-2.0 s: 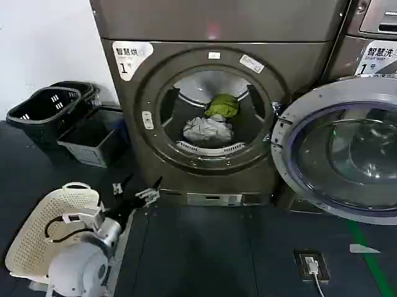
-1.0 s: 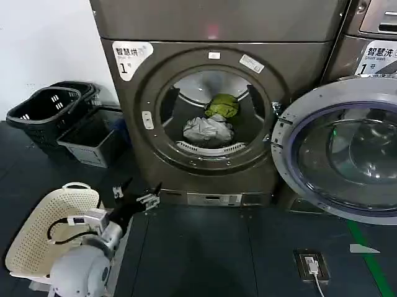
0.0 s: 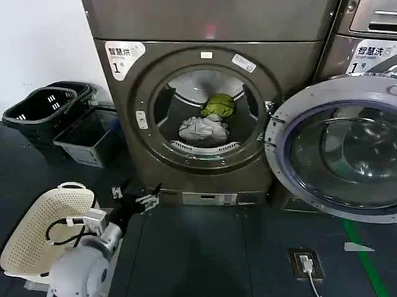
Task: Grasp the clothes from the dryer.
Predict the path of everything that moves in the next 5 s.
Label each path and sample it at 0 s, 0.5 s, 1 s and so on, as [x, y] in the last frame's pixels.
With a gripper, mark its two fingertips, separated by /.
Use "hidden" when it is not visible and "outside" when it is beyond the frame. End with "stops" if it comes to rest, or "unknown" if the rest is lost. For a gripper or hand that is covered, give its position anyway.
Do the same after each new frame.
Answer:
light gray garment: [203, 131] [199, 130] [194, 129] [188, 129] [185, 128] [184, 128] [184, 128] [184, 129] [183, 131] [182, 134] [182, 138]

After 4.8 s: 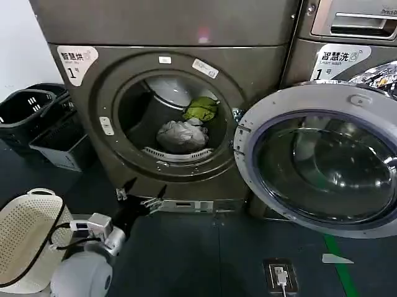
light gray garment: [182, 136] [182, 140] [182, 145] [181, 150] [180, 155] [177, 163] [174, 171] [172, 177] [172, 182] [172, 187] [172, 188]
robot's left gripper: [137, 185]/[160, 190] [137, 186]/[160, 191] [137, 187]/[160, 192] [137, 187]/[160, 193] [138, 187]/[161, 192] [139, 187]/[162, 192] [139, 187]/[162, 192] [139, 185]/[162, 192] [139, 166]/[158, 179] [164, 153]/[175, 170] [181, 161]/[184, 181]

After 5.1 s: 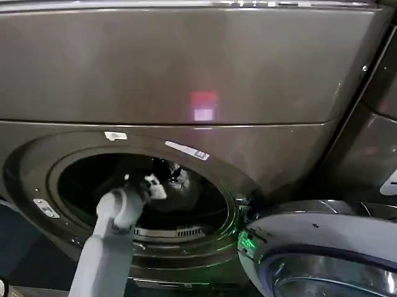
robot's left gripper: [183, 163]/[185, 183] [187, 172]/[186, 191] [179, 169]/[180, 187] [177, 167]/[178, 184] [171, 175]/[172, 190] [172, 182]/[174, 197] [172, 189]/[173, 199] [172, 193]/[173, 197] [172, 194]/[172, 194] [171, 189]/[171, 189] [172, 186]/[172, 186]

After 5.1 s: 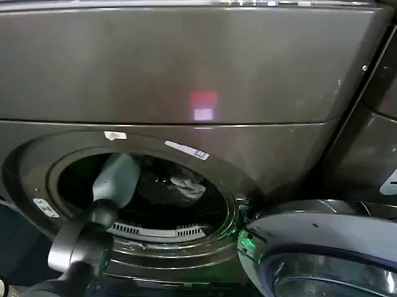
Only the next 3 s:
light gray garment: [172, 186] [176, 179] [174, 163] [171, 156] [170, 163] [168, 171] [167, 177]
robot's left gripper: [172, 186]/[172, 186] [176, 177]/[176, 177] [177, 155]/[177, 155] [172, 136]/[172, 136] [164, 139]/[164, 139] [158, 157]/[158, 157] [155, 169]/[155, 169]

